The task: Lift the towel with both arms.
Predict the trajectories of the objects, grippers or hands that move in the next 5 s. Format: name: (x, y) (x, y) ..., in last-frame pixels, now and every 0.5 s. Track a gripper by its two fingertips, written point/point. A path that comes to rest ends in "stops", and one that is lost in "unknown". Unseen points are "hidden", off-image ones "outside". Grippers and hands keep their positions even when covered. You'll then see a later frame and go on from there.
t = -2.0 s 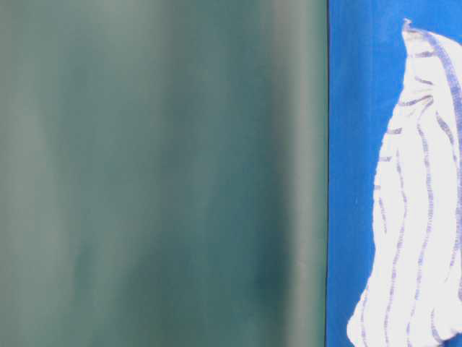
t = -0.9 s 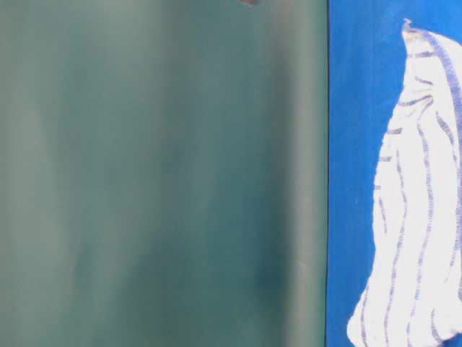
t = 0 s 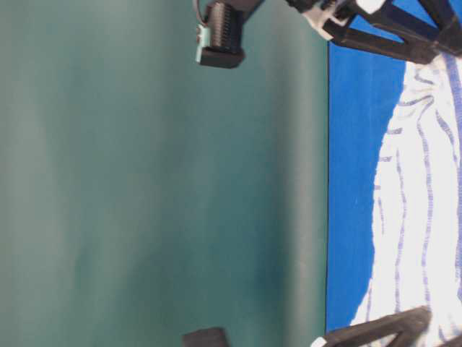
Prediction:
white towel with blue stripes: (420, 206) (419, 206) (382, 218) (284, 185) (155, 168) (155, 170) (301, 150) (417, 134) stops
left gripper: (426, 312)/(430, 314) (445, 325)/(459, 331) (335, 309)/(344, 316) (181, 289)/(187, 293) (47, 275)/(54, 274) (3, 270)/(9, 272) (12, 268)/(18, 272) (59, 264)/(70, 273) (250, 260)/(276, 276) (385, 260)/(426, 272) (410, 256)/(439, 262)
right gripper: (432, 56)/(461, 48) (444, 64)/(453, 61) (331, 73)/(338, 71) (152, 50)/(158, 49) (32, 28)/(38, 26) outside outside (48, 35)/(55, 30) (242, 35)/(254, 24) (377, 18)/(402, 7) (410, 16)/(428, 9)

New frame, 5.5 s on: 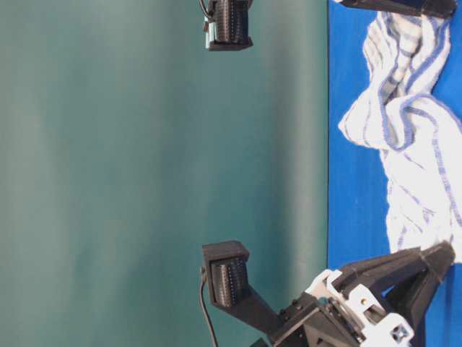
white towel with blue stripes: (415, 135) (340, 141) (140, 120) (106, 132) (75, 146) (343, 145) (410, 145) (410, 145) (414, 144) (414, 145) (378, 150)
left gripper: (435, 251)/(453, 252) (293, 292)/(301, 293) (74, 290)/(81, 291) outside outside (14, 307)/(22, 311) (159, 276)/(181, 283) (339, 237)/(378, 249) (434, 235)/(461, 249) (439, 241)/(452, 244) (370, 264)/(381, 265)
right gripper: (443, 14)/(455, 11) (267, 49)/(273, 47) (30, 54)/(37, 53) outside outside (0, 67)/(2, 61) (145, 73)/(159, 67) (325, 80)/(354, 74) (413, 88)/(442, 83) (417, 93)/(426, 89) (349, 94)/(356, 90)

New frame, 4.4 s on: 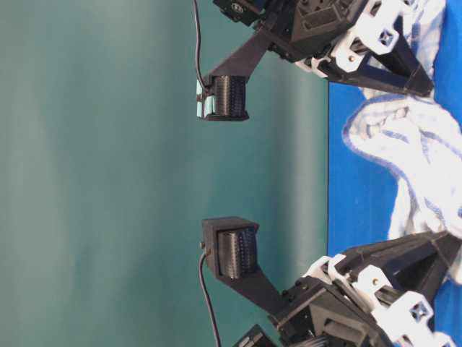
white towel with blue stripes: (416, 143) (407, 152) (258, 141) (79, 145) (62, 141) (299, 148) (360, 145) (415, 141) (419, 142) (417, 150) (387, 153)
left gripper: (445, 237)/(460, 240) (412, 259)/(423, 261) (199, 284)/(208, 282) (15, 278)/(24, 281) outside outside outside (282, 263)/(312, 288) (391, 250)/(455, 264) (421, 251)/(451, 253) (390, 261)/(402, 261)
right gripper: (423, 93)/(432, 89) (394, 93)/(401, 90) (164, 97)/(172, 94) outside outside outside outside (279, 68)/(298, 56) (380, 73)/(433, 67) (430, 85)/(444, 82) (394, 78)/(402, 75)

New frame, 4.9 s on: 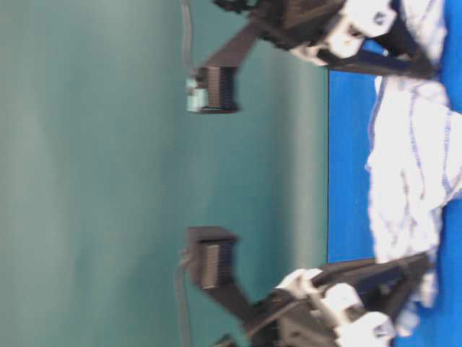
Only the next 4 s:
white towel with blue stripes: (411, 152) (250, 159) (53, 163) (188, 160) (327, 157) (412, 155) (413, 154) stops
left gripper: (417, 260)/(430, 261) (236, 263)/(246, 261) (32, 263)/(41, 262) (26, 266)/(34, 268) (22, 269)/(29, 274) (64, 269)/(76, 277) (180, 265)/(204, 274) (295, 260)/(331, 271) (367, 257)/(411, 270)
right gripper: (425, 75)/(434, 72) (211, 96)/(219, 93) (17, 95)/(23, 92) (10, 95)/(16, 91) (6, 95)/(12, 90) (55, 94)/(63, 89) (186, 91)/(204, 86) (317, 89)/(344, 84) (399, 87)/(432, 82)

